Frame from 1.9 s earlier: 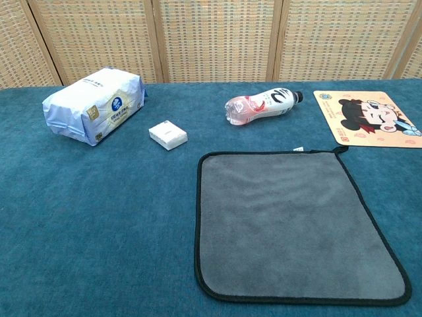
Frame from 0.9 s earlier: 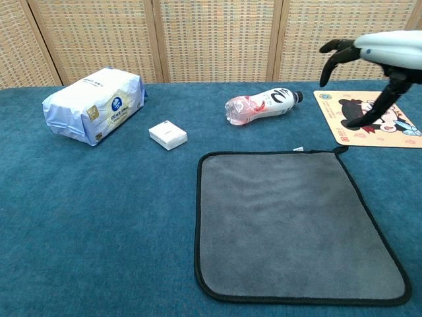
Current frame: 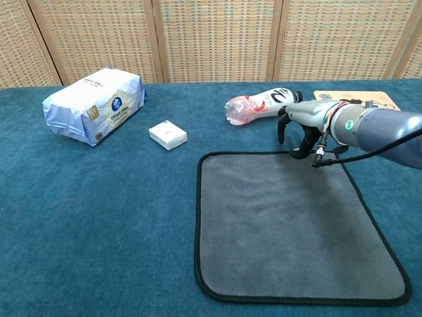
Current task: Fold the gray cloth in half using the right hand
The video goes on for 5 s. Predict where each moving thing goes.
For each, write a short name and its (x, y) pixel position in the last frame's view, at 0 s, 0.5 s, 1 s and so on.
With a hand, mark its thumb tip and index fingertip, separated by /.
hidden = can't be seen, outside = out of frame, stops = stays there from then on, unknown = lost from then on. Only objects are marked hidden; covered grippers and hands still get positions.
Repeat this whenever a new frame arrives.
gray and green cloth: (291, 228) (291, 228) (291, 228) (291, 228) (291, 229) (293, 234) (299, 241) (300, 245) (301, 249) (303, 252) (304, 255)
five-fingered robot hand: (291, 154)/(282, 143) (295, 160)/(288, 151) (293, 164)/(289, 151) (293, 162)/(289, 150) (303, 169)/(297, 157) (316, 187)/(311, 178) (330, 209)/(326, 200) (343, 230)/(338, 222) (351, 251)/(346, 242) (355, 272)/(349, 262) (363, 290)/(332, 260)

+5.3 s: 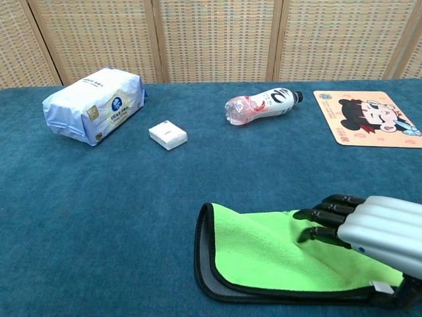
five-fingered robot hand: (369, 299)/(299, 240) (336, 293)/(272, 240) (295, 300)/(249, 262) (276, 296)/(239, 261) (267, 297)/(234, 266) (258, 290)/(238, 272) (255, 294)/(239, 280) (255, 297)/(242, 285) (254, 294)/(247, 285) (250, 301)/(245, 295) (253, 313)/(215, 281)

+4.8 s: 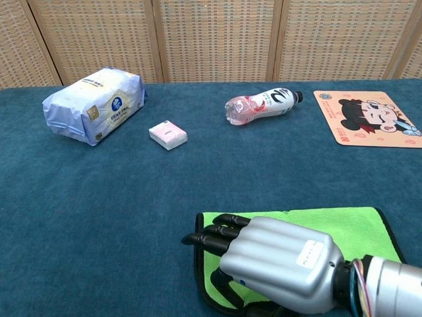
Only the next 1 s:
five-fingered robot hand: (246, 311)/(241, 306) (264, 316)/(175, 242) (332, 209)/(265, 130)

